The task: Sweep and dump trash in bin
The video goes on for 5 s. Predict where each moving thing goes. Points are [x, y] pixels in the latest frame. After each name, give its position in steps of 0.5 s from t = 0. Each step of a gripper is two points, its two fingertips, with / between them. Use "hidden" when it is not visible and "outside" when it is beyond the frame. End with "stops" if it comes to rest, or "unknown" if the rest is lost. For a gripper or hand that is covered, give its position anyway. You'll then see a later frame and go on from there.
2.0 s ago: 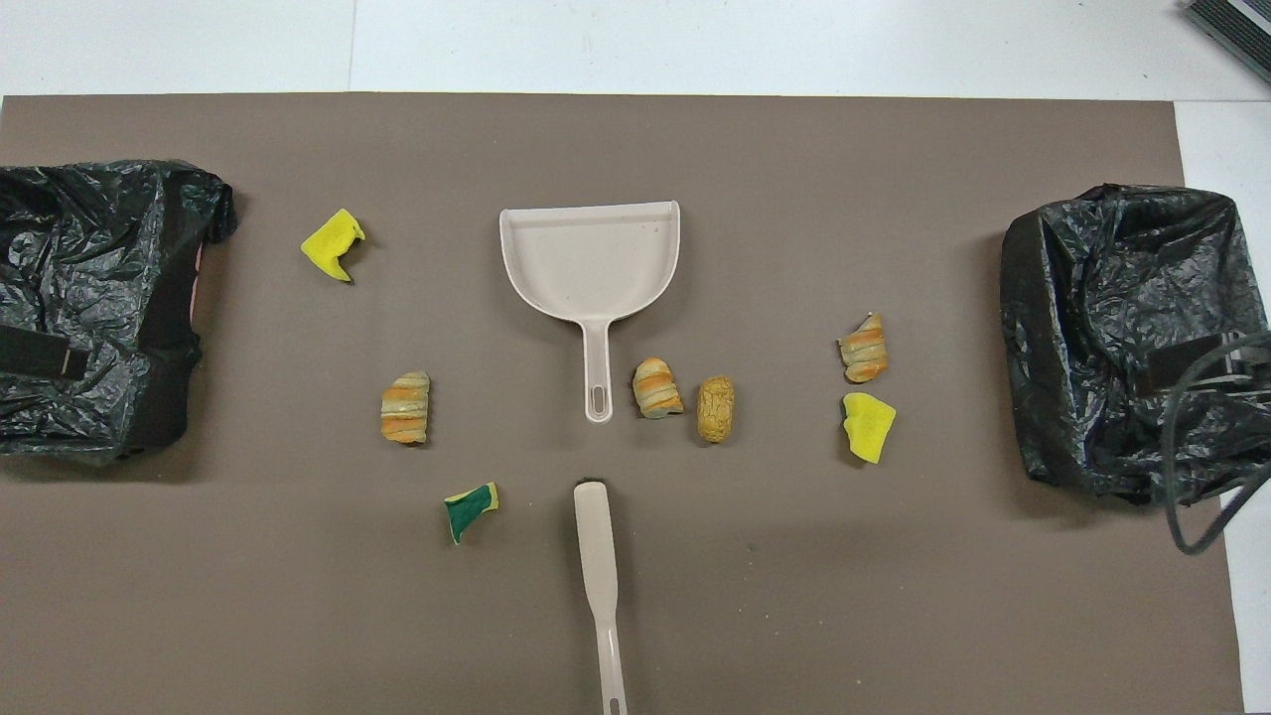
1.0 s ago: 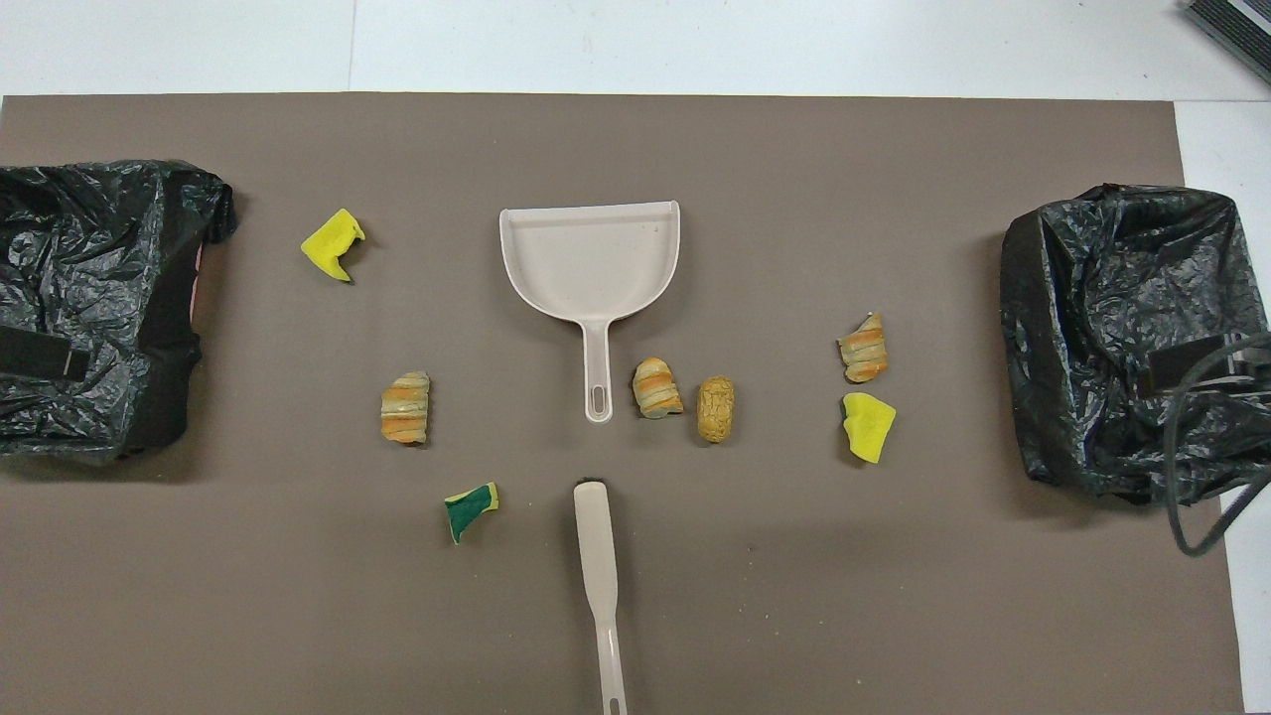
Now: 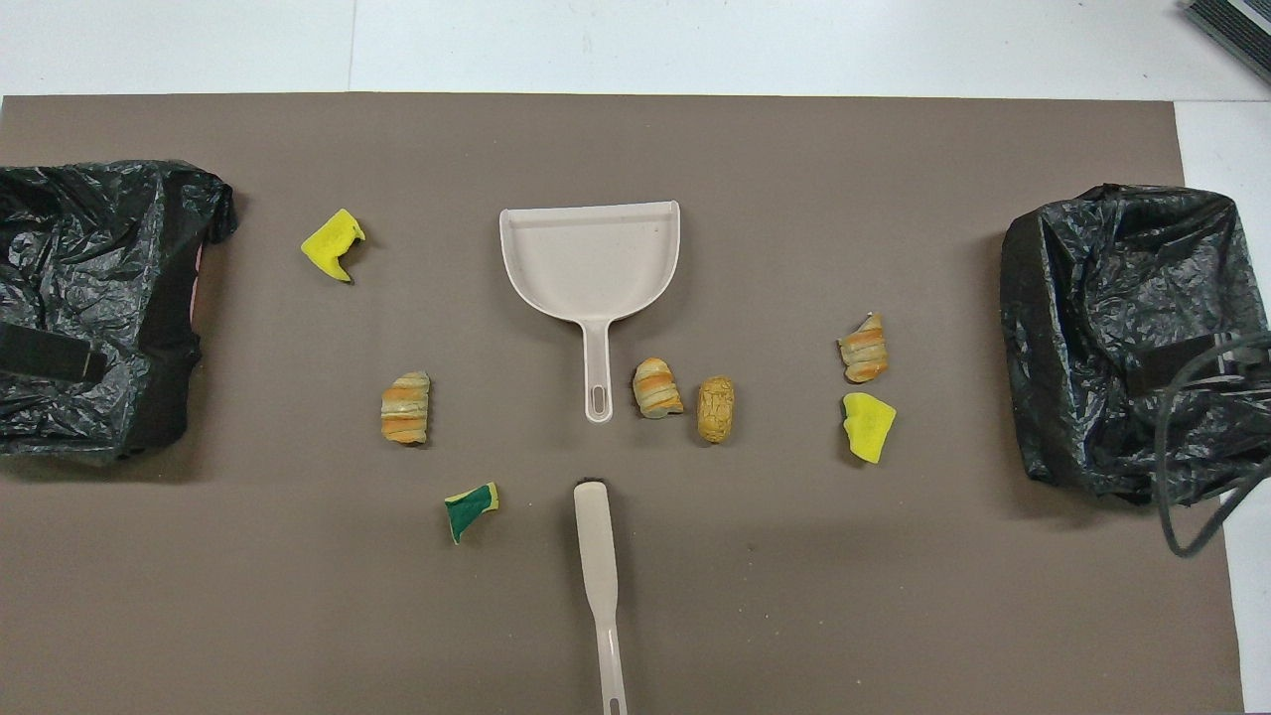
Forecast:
beige hand brush: [600, 590] [600, 590] [600, 590] [600, 590] [600, 590] [600, 590] [600, 590] [600, 590] [604, 587] [546, 560] [414, 483]
robot's left gripper: [90, 366]/outside [146, 381]/[28, 360] [206, 417]/[89, 391] [331, 473]/[220, 451] [489, 529]/[390, 516] [573, 598]/[484, 586] [632, 659]/[551, 653] [640, 669]/[574, 666] [620, 665]/[598, 664] [563, 639]/[541, 636] [397, 559]/[373, 553]
robot's right gripper: [1249, 385]/[1137, 383] [1248, 386]/[1136, 383] [1245, 383]/[1133, 381] [1214, 363]/[1105, 363] [1141, 320]/[1038, 326] [1048, 311]/[952, 323] [909, 310]/[822, 325] [802, 303]/[722, 310] [707, 315]/[631, 317] [630, 324]/[564, 327] [619, 332]/[570, 337]

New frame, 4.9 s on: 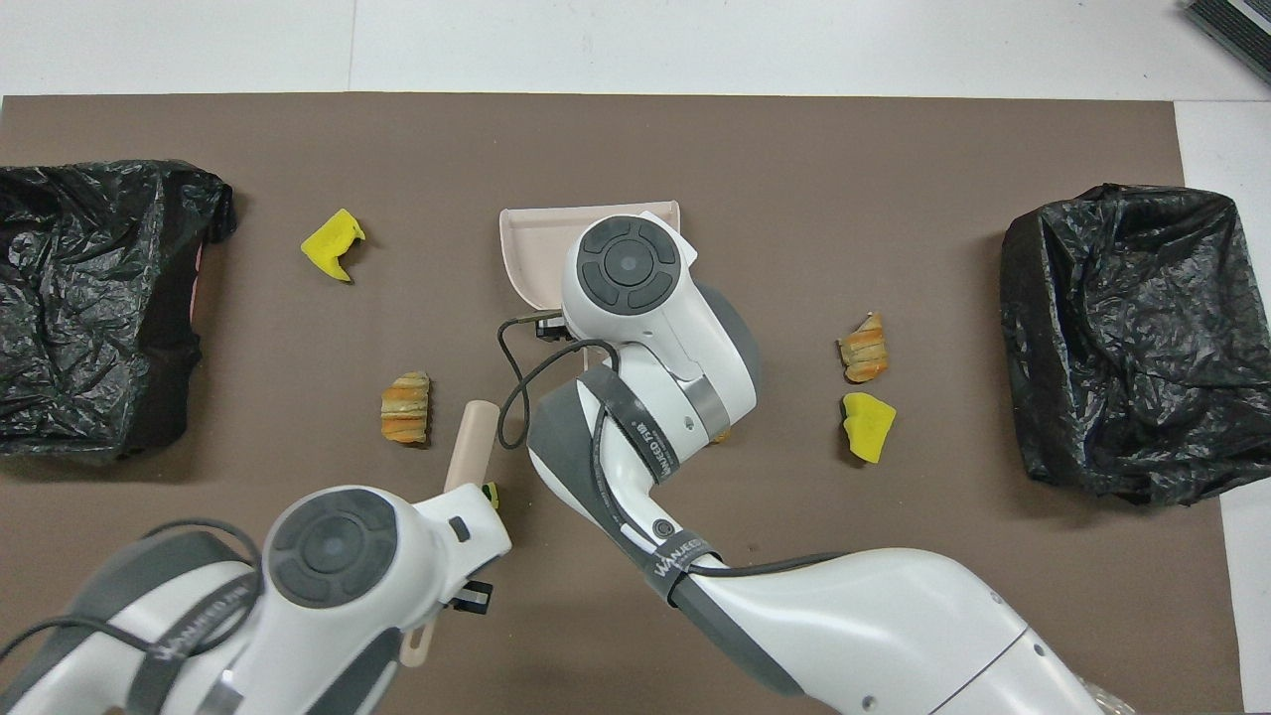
beige dustpan: [592, 274] [592, 274] [592, 271] [594, 268] [578, 284] [639, 321] [630, 323] [607, 315] [598, 310] [604, 316] [626, 339]
beige hand brush: [449, 522] [329, 385] [259, 255] [238, 217] [266, 263] [323, 336] [372, 398] [386, 451] [368, 485] [365, 498] [376, 497]
yellow sponge piece: [332, 244] [332, 244] [332, 244] [332, 244] [341, 260] [396, 323] [452, 363] [480, 380] stops
robot's left gripper: [446, 591]/[423, 586] [311, 457]/[287, 449] [230, 316]/[208, 305] [208, 276]/[188, 264] [232, 316]/[214, 304] [288, 391]/[270, 379] [395, 467]/[374, 458] [379, 510]/[354, 509] [380, 546]/[357, 555] [408, 544]/[387, 556] [411, 545]/[390, 556]
robot's right gripper: [621, 327]/[572, 332] [616, 361]/[567, 365] [613, 384]/[583, 388] [621, 381]/[595, 384] [624, 375]/[599, 386] [745, 349]/[727, 372] [741, 353]/[728, 379] [722, 357]/[710, 380] [715, 342]/[697, 378] [701, 355]/[691, 376] [748, 351]/[741, 375]

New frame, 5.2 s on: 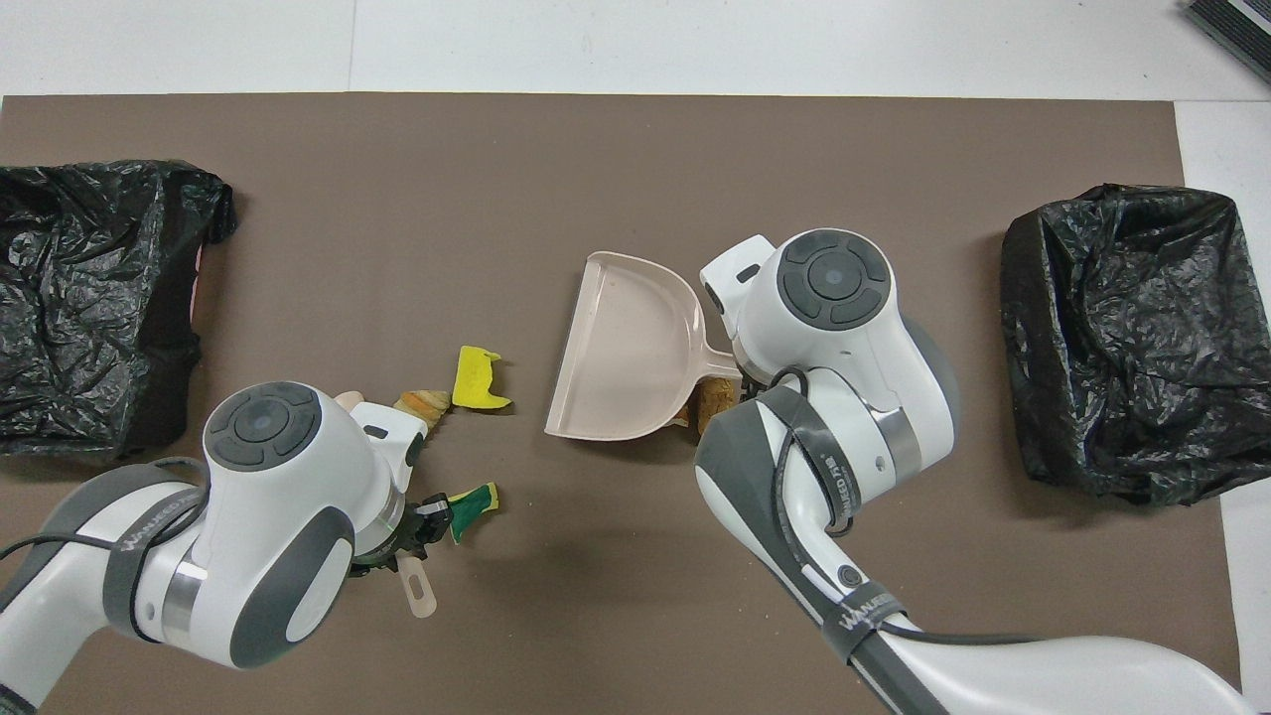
beige dustpan: [635, 350] [630, 398] [620, 409] [609, 407] [603, 407] [599, 409] [592, 411] [588, 411] [581, 407] [568, 389] [570, 360]
beige hand brush: [383, 496] [434, 478] [513, 500] [549, 524] [489, 587] [461, 614] [492, 546] [547, 488] [551, 484] [529, 526] [505, 577]
yellow sponge piece: [477, 379] [516, 359] [577, 350] [589, 356] [582, 358] [577, 360] [568, 361] [564, 354] [558, 347] [550, 328] [560, 299]
striped bread chunk: [419, 419] [464, 392] [539, 393] [582, 409] [570, 409] [567, 411] [558, 413] [567, 401] [569, 393] [553, 378] [556, 348]
green and yellow sponge piece: [469, 510] [472, 510] hidden hidden hidden [489, 504] [506, 487] hidden [588, 445] [575, 430] [576, 402]
robot's left gripper: [419, 548]/[398, 558] [457, 535]/[436, 540] [525, 564]/[504, 563] [566, 587]/[543, 586] [519, 655]/[494, 664] [506, 658]/[486, 674] [549, 589]/[535, 607] [598, 527]/[580, 540] [606, 522]/[584, 530] [551, 591]/[527, 597] [522, 660]/[498, 663]
robot's right gripper: [752, 358]/[748, 383] [741, 380]/[741, 405] [725, 383]/[728, 408] [716, 379]/[719, 404] [711, 380]/[714, 405] [705, 376]/[709, 400] [697, 376]/[701, 400] [694, 374]/[699, 398] [694, 374]/[698, 398] [678, 366]/[680, 390] [691, 343]/[691, 367]

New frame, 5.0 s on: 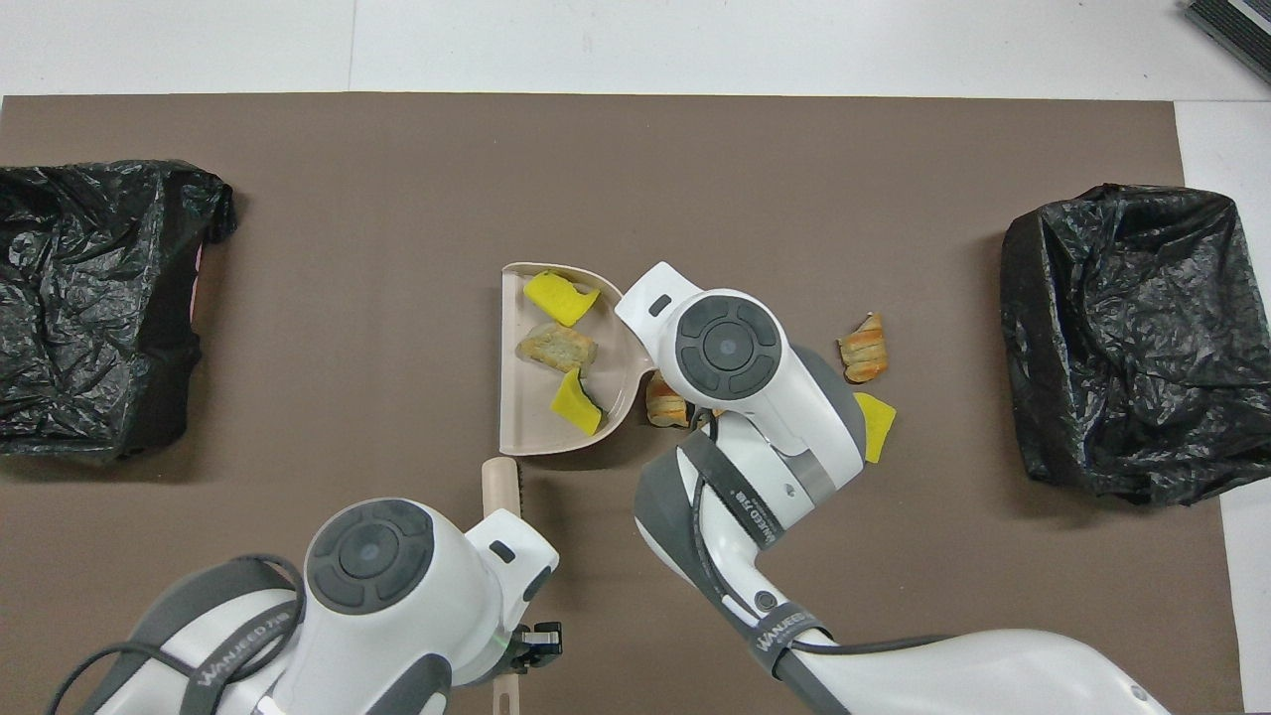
beige dustpan: [570, 360] [697, 318] [832, 274] [1008, 270] [1156, 290] [1224, 309] [1252, 329] [1269, 345] [1269, 324] [1269, 323] [1269, 339]
beige hand brush: [504, 578] [533, 603] [551, 613] stops
yellow sponge piece: [560, 298] [687, 251] [820, 204] [993, 199] [1145, 220] [1209, 236] [1225, 260] [1232, 283] [1241, 278] [1238, 283] [1241, 297]
striped bread chunk: [556, 348] [681, 306] [809, 262] [984, 258] [1131, 278] [1195, 293] [1175, 317] [1141, 335] [1128, 294] stops
green and yellow sponge piece: [576, 401] [696, 367] [823, 330] [995, 329] [1136, 347] [1194, 359] [1188, 382] [1167, 407] [1128, 447] stops
robot's left gripper: [522, 662]/[498, 665] [550, 685]/[527, 688] [569, 691]/[547, 694] [566, 690]/[544, 693] [574, 679]/[536, 681] [586, 609]/[507, 610] [491, 491]/[397, 484] [332, 419]/[223, 406] [224, 355]/[109, 338] [179, 340]/[59, 321] [175, 349]/[56, 332]
robot's right gripper: [692, 342]/[693, 367] [831, 310]/[830, 337] [975, 278]/[972, 306] [1185, 287]/[1181, 316] outside outside outside outside outside outside outside

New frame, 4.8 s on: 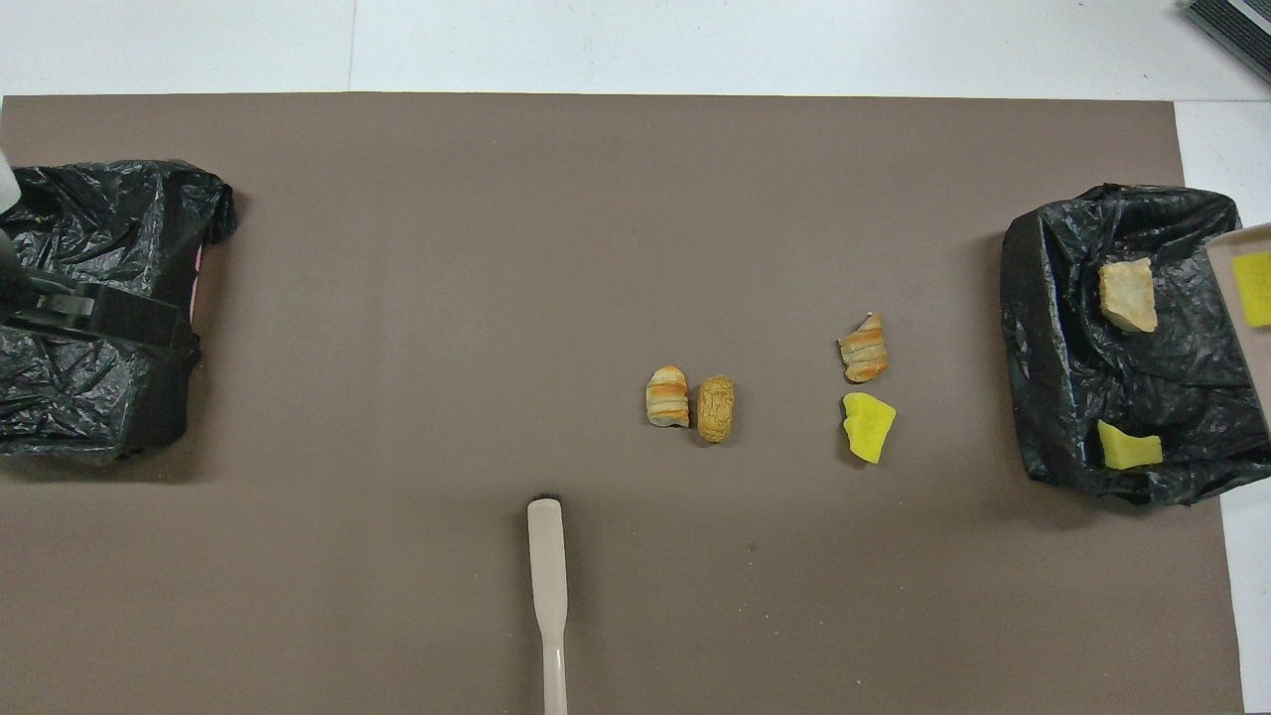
beige dustpan: [1269, 334] [1269, 346] [1269, 341] [1269, 326] [1269, 316] [1252, 325] [1228, 340] [1127, 316] [1002, 289] [822, 285] [679, 304]
yellow sponge piece: [1263, 288] [1212, 308] [1258, 300] [1246, 294] [1237, 286] hidden hidden hidden hidden [1196, 330] [1196, 330]
robot's left gripper: [171, 333]/[50, 315] [174, 340]/[53, 322] [173, 335]/[52, 318] [177, 326]/[56, 309] [173, 329]/[51, 312] [157, 330]/[36, 315] [146, 326]/[23, 312] stops
robot's right gripper: outside outside outside outside outside outside outside outside [1109, 392]/[1082, 407] [882, 403]/[854, 410] [708, 421]/[681, 425]

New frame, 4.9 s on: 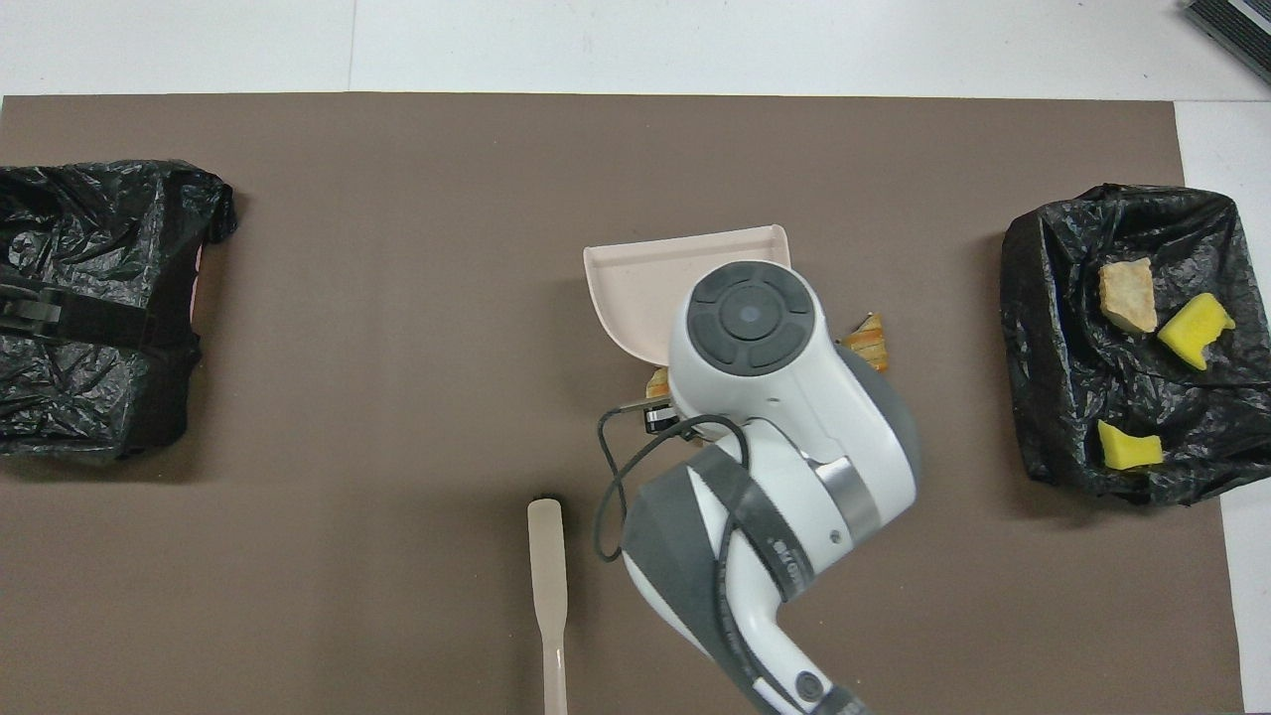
beige dustpan: [693, 304] [588, 302] [561, 300] [554, 300] [554, 300] [554, 300] [554, 300] [555, 300] [556, 291] [551, 294] [537, 342]
beige hand brush: [550, 604] [550, 604] [550, 604] [550, 604] [550, 604] [550, 604] [550, 604] [550, 604] [559, 607] [603, 592] [688, 529]
robot's left gripper: [140, 327]/[17, 307] [135, 320]/[12, 299] [141, 315]/[19, 294] [183, 310]/[69, 288] [367, 276]/[271, 258] [517, 307]/[435, 299] [580, 377]/[506, 371] [568, 385]/[522, 381] [559, 386]/[536, 385] [519, 375]/[495, 366] [453, 417]/[436, 399]
robot's right gripper: [728, 421]/[700, 425] [600, 406]/[575, 408] [565, 397]/[536, 398] [590, 402]/[512, 404] [583, 517]/[503, 524] [595, 659]/[517, 663] [588, 689]/[539, 690] [574, 677]/[530, 678] [570, 678]/[548, 679] [602, 665]/[579, 665] [698, 596]/[675, 595]

